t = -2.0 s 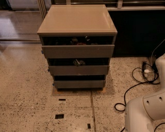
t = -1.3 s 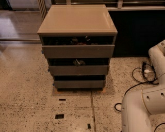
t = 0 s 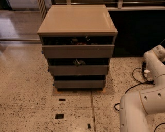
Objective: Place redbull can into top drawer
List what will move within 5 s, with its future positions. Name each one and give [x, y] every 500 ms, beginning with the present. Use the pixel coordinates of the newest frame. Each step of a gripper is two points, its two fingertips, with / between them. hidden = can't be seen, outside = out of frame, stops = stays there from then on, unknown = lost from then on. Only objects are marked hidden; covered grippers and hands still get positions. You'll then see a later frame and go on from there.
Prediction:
gripper: outside outside [164, 53]/[164, 56] [164, 53]/[164, 55] [164, 52]/[164, 54] outside outside outside [164, 64]/[164, 67] [164, 66]/[164, 68] outside

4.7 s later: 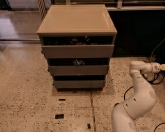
gripper: [164, 66]/[164, 69] outside outside outside outside outside outside outside outside outside [152, 69]/[151, 71]

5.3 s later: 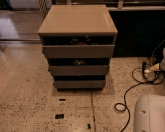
gripper: [150, 69]/[149, 70] outside outside outside outside outside outside outside outside [148, 76]/[147, 78] [146, 76]/[146, 77]

